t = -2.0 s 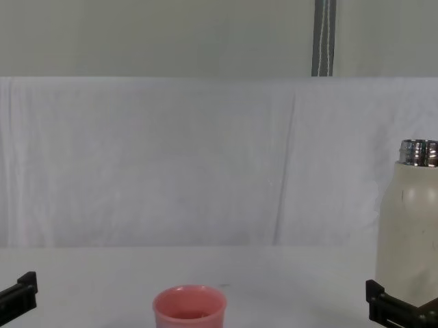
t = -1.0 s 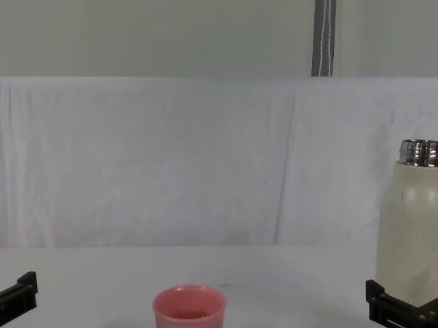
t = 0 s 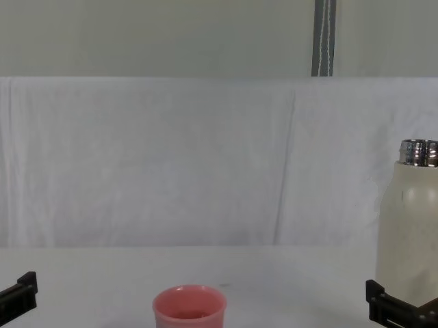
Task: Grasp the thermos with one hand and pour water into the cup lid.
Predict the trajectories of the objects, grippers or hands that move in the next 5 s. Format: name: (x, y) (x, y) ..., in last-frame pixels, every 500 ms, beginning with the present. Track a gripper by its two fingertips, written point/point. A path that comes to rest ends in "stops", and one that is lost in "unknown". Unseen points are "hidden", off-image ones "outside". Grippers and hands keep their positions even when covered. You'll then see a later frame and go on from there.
robot's right gripper: (367, 280)/outside (367, 280)/outside (367, 280)/outside (367, 280)/outside (367, 280)/outside (367, 283)/(437, 273) (374, 293)/outside (383, 287)/outside (398, 278)/outside (393, 276)/outside (391, 280)/outside

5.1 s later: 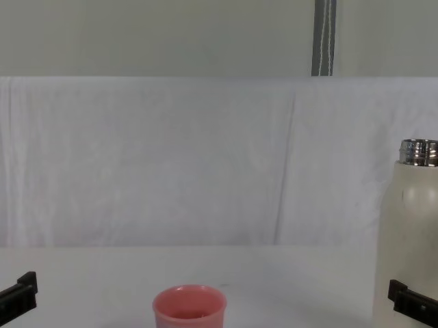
cream thermos bottle: (411, 247) (411, 247) (411, 246) (408, 246) (404, 247) (403, 247) (404, 247) (404, 247) (399, 238) (390, 230) (381, 221)
robot's right gripper: (390, 280)/outside (385, 283)/outside (377, 278)/(434, 281) (376, 271)/(432, 273) (367, 272)/(423, 273) (366, 273)/(421, 274) (367, 273)/(421, 274) (367, 273)/(421, 274) (364, 263)/(417, 260) (364, 255)/(418, 231) (365, 257)/(414, 213)

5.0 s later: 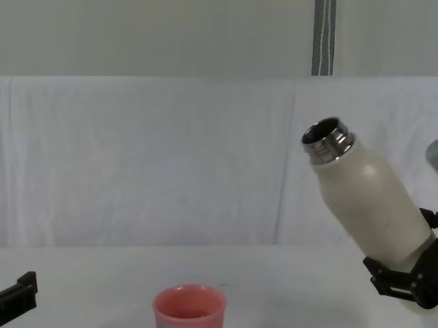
cream thermos bottle: (381, 221) (361, 233) (344, 241) (331, 245) (320, 247) (311, 249) (306, 249) (307, 246) (301, 245) (298, 246) (298, 247)
robot's right gripper: (365, 257)/(414, 213) (357, 265)/(396, 208) (352, 278)/(384, 217) (347, 280)/(374, 216) (342, 283)/(363, 218) (335, 280)/(352, 215) (329, 281)/(343, 215) (333, 273)/(345, 208) (328, 272)/(338, 207) (323, 271)/(332, 206) (324, 272)/(331, 207)

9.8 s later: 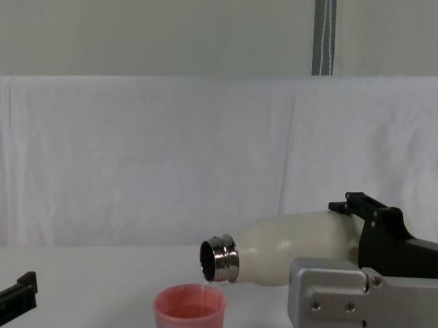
cream thermos bottle: (298, 247) (300, 251) (307, 249) (332, 240) (374, 221) (401, 207) (413, 213) (420, 219) (416, 222) (407, 224) (403, 231)
robot's right gripper: (325, 271)/(331, 206) (325, 277)/(333, 211) (324, 279)/(342, 214) (336, 276)/(366, 215) (358, 258)/(407, 217) (376, 240)/(431, 217) (382, 239)/(437, 225) (385, 248)/outside (381, 249)/(434, 245) (369, 247)/(419, 241) (367, 256)/(415, 252)

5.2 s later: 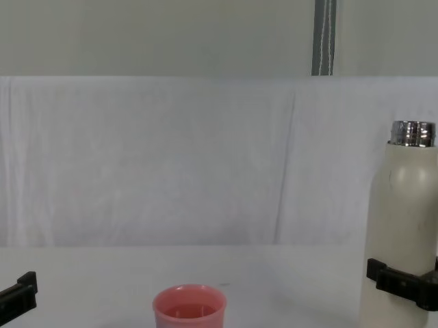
cream thermos bottle: (402, 234) (400, 238) (396, 240) (396, 243) (395, 245) stops
robot's right gripper: (367, 259)/(416, 256) (365, 263)/(413, 259) (361, 265)/(410, 260) (361, 268)/(409, 264) (360, 270)/(408, 265) (361, 271)/(409, 266) (360, 271)/(410, 267) (360, 271)/(410, 266) (360, 271)/(410, 266) (365, 276)/(414, 271) (375, 293)/(425, 287)

